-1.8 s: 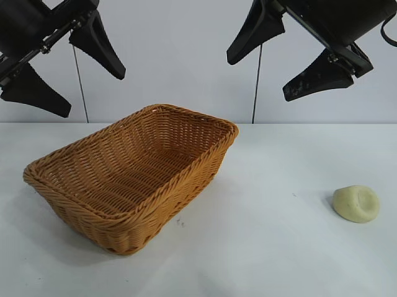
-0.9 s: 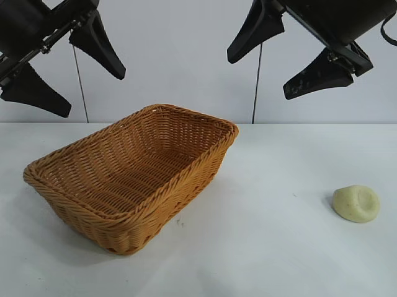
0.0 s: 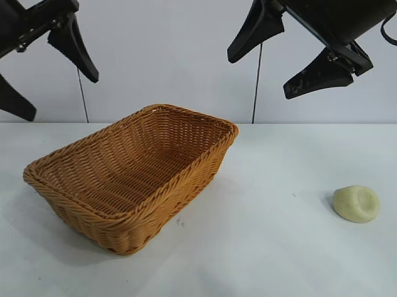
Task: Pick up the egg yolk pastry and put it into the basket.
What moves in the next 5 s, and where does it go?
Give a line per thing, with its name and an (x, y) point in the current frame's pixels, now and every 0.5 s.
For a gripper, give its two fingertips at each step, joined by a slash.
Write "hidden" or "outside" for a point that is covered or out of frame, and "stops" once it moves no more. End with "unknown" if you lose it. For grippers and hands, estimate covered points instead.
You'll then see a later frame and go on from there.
brown wicker basket: (131, 176) (131, 176) (131, 176) (131, 176) (131, 178) (159, 169) (175, 168) (175, 181) (176, 189) stops
left gripper: (96, 81)/(32, 119) (71, 115)/(1, 157) (80, 157)/(14, 203) (88, 198)/(27, 248) (71, 209)/(53, 233) (84, 186)/(69, 196) (93, 172)/(80, 172) (98, 176)/(83, 174) (108, 180)/(80, 182) (110, 161)/(53, 168) (73, 125)/(15, 128)

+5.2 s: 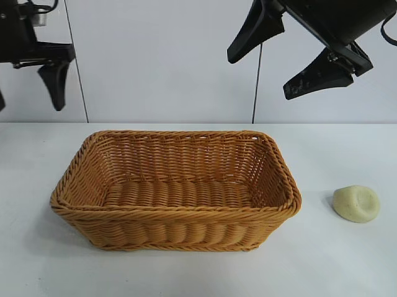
pale yellow egg yolk pastry: (356, 204) (356, 204) (356, 204) (356, 204) (356, 204) (356, 204) (356, 204) (356, 204) (357, 193) (359, 179) (360, 165)
left gripper: (59, 110)/(0, 111) (17, 105)/(0, 107) outside outside outside outside outside outside outside outside outside
right gripper: (230, 61)/(286, 95) (230, 61)/(286, 95) (230, 61)/(286, 95) (230, 61)/(286, 95) (230, 61)/(286, 96) (230, 62)/(285, 97) (272, 99)/(336, 115) (343, 125)/(387, 132) (357, 140)/(390, 142) (354, 153)/(381, 152) (352, 166)/(372, 161)

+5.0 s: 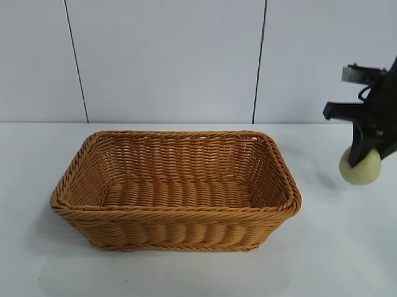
pale yellow egg yolk pastry: (360, 165) (327, 112) (221, 118) (176, 160) (176, 194) stops
right gripper: (352, 166)/(372, 161) (318, 113)/(339, 108) (213, 121)/(233, 114) (166, 161)/(187, 153) (158, 170)/(201, 163) (171, 115)/(220, 107) (250, 88)/(299, 82) (317, 99)/(353, 96) (363, 120)/(379, 119) (395, 135)/(396, 135) outside

